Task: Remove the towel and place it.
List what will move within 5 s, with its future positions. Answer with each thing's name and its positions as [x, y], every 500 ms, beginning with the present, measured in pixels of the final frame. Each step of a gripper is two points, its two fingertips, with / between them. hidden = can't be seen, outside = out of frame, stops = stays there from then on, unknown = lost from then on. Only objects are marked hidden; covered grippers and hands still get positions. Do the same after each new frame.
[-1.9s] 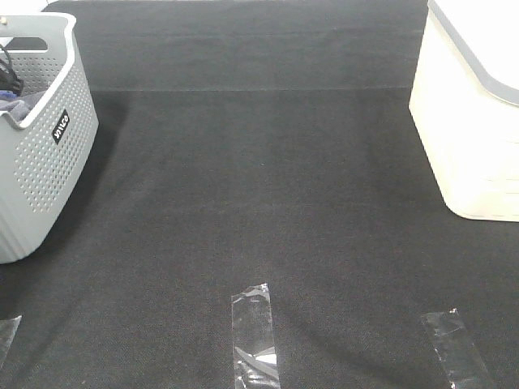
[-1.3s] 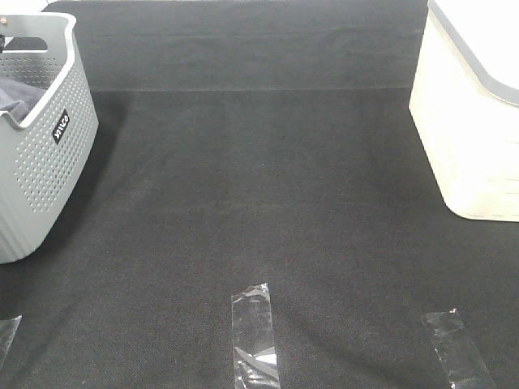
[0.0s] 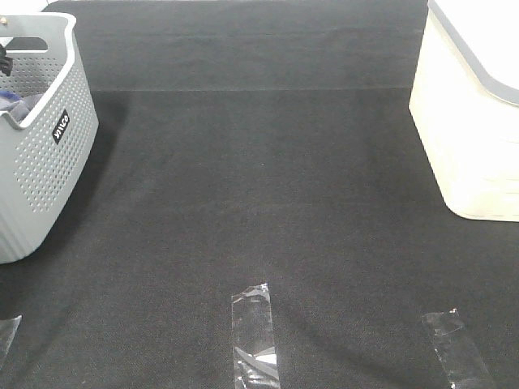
grey towel: [19, 107] [19, 107] [17, 94] [21, 74] [49, 45] [151, 75] [181, 81] [206, 85] [215, 88] [210, 88] [205, 88]
right gripper: outside outside outside outside outside outside outside [362, 125]/[367, 120] [350, 136]/[355, 131] [326, 157]/[333, 150] [303, 179]/[311, 170]

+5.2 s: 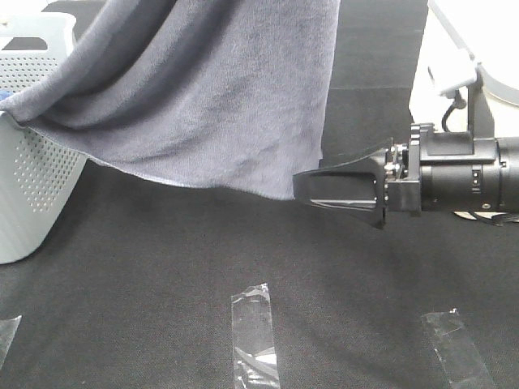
grey towel: [203, 88] [196, 85] [194, 86] [194, 92] [200, 103] [203, 111] [212, 106] [245, 76] [284, 69] [275, 65] [277, 70]
right gripper: [294, 187]/[302, 178] [285, 168]/[295, 160] [278, 159]/[290, 145] [262, 164]/[279, 149] [264, 187]/[277, 174] [271, 188]/[278, 181] [298, 154]/[300, 152] [397, 64]/[396, 61] outside outside outside

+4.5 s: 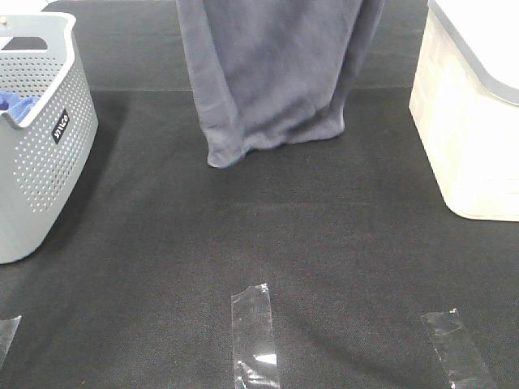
grey towel: [274, 65] [277, 69] [273, 54] [273, 54] [278, 72] [273, 76] [261, 79] [266, 139] [271, 199] [252, 259] [245, 284]

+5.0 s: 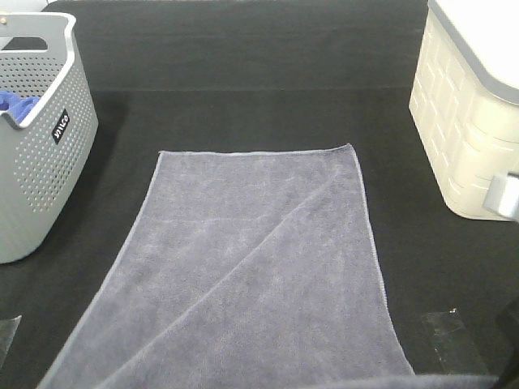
grey towel: [245, 284] [249, 285] [253, 285] stops
left gripper: outside outside outside outside outside [135, 280]/[101, 285] [162, 169]/[114, 177] [182, 125]/[142, 123] [169, 141]/[133, 140] [167, 165]/[134, 161] [164, 173]/[149, 171]
right gripper: outside outside outside outside outside [415, 269]/[450, 271] [398, 131]/[440, 139] [352, 110]/[386, 113] [338, 137]/[367, 136] [338, 153]/[362, 149] [343, 165]/[353, 163]

